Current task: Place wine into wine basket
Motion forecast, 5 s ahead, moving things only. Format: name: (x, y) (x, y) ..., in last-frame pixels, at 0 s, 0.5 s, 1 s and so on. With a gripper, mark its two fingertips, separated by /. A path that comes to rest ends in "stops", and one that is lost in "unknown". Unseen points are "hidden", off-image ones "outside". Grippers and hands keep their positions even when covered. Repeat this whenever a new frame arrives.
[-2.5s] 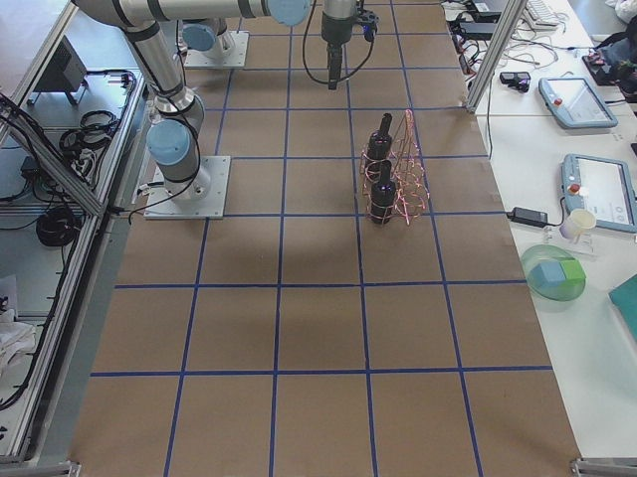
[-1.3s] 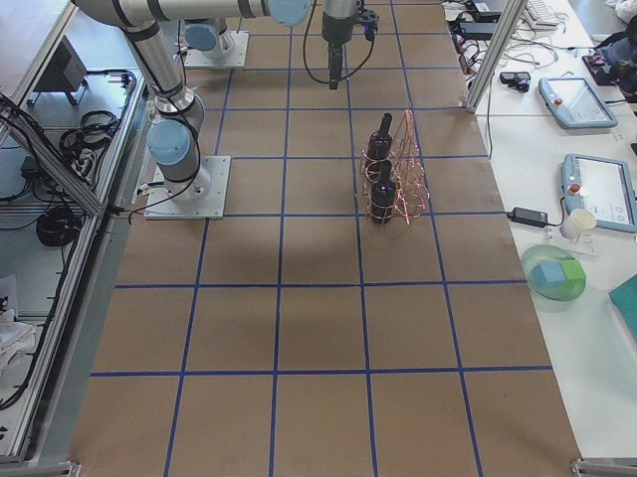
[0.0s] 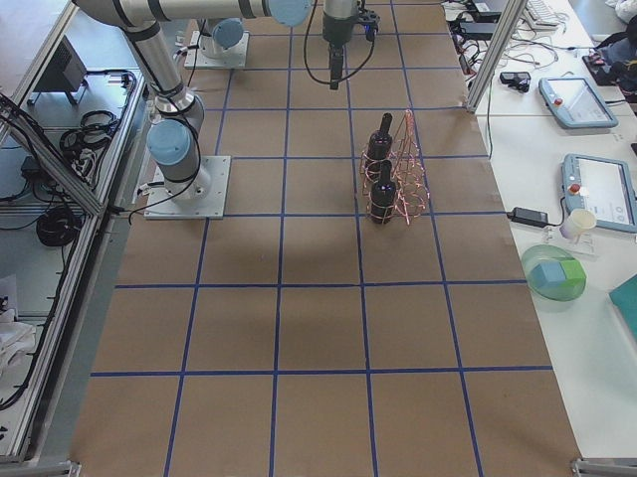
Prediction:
dark wine bottle: hidden hidden hidden hidden hidden hidden hidden hidden hidden (358, 6) (348, 16)

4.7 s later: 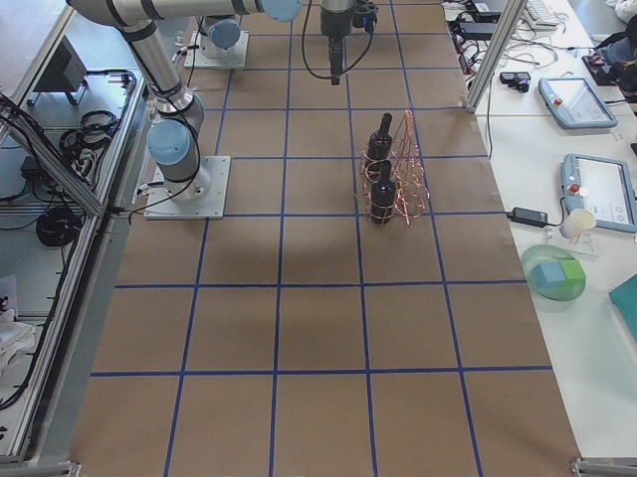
dark wine bottle: (358, 6) (339, 25) (321, 43) (317, 50) (312, 57) (308, 65) (307, 66) (305, 68) stops
robot's left gripper: outside outside (326, 13)/(329, 17) (313, 26)/(317, 30) (310, 30)/(315, 34) (310, 34)/(315, 38) (309, 36)/(314, 40) (308, 37)/(313, 42) (307, 39)/(312, 43) (306, 40)/(311, 44) (304, 33)/(316, 43)
robot's right gripper: (335, 66)/(336, 84) (335, 65)/(336, 84) (335, 65)/(336, 84) (335, 66)/(336, 85) (336, 66)/(337, 85) (336, 68)/(337, 87) (337, 71)/(338, 89) (338, 71)/(340, 89) (344, 68)/(346, 87) (346, 68)/(348, 87) (348, 74)/(350, 93)

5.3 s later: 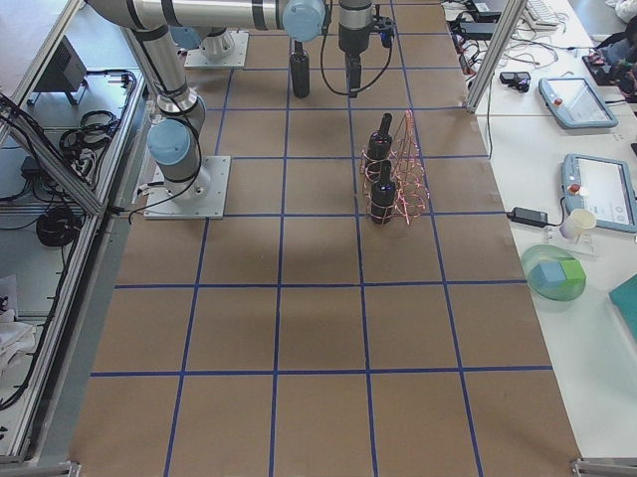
robot's left gripper: (311, 23)/(325, 34) outside/(335, 9) outside outside outside outside outside stops
robot's right gripper: (350, 77)/(352, 97) (352, 77)/(354, 97) (347, 68)/(350, 87) (336, 44)/(339, 61) (318, 21)/(318, 39) (309, 20)/(308, 37) (306, 29)/(305, 43) (305, 34)/(303, 48) (302, 39)/(299, 49) stops

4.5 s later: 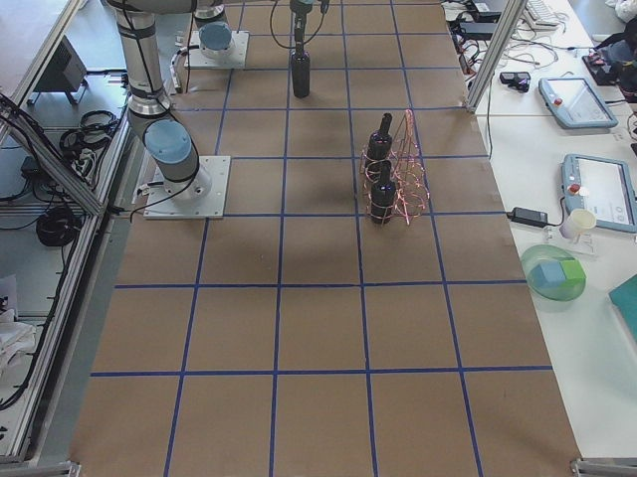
dark wine bottle: (301, 69) (303, 67) (305, 65) (314, 71) (328, 85) (342, 100) (359, 117) (376, 135) (382, 139) (386, 143) (384, 147)
robot's right gripper: (301, 40)/(299, 50) (300, 42)/(299, 49) (301, 41)/(300, 47) (317, 35)/(317, 41) (340, 47)/(341, 54) (345, 66)/(348, 73) (357, 92)/(361, 100) (374, 102)/(379, 109) (381, 106)/(386, 114) (386, 110)/(391, 118) (385, 117)/(390, 124)

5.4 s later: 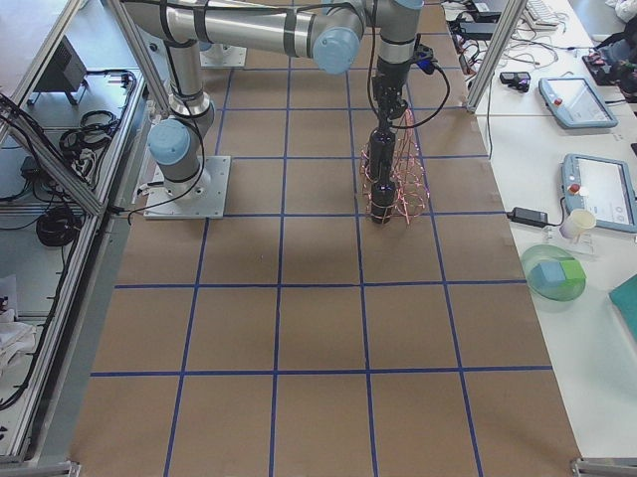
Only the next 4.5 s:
dark wine bottle: (382, 150) (379, 153) (379, 156) (379, 160) (379, 164) (380, 167) stops
robot's right gripper: (381, 119)/(387, 126) (379, 121)/(384, 128) (380, 126)/(385, 134) (380, 131)/(386, 138) (380, 136)/(385, 144) (379, 142)/(384, 149) (378, 143)/(384, 152) (370, 125)/(384, 145) (356, 77)/(362, 98) (348, 48)/(348, 68)

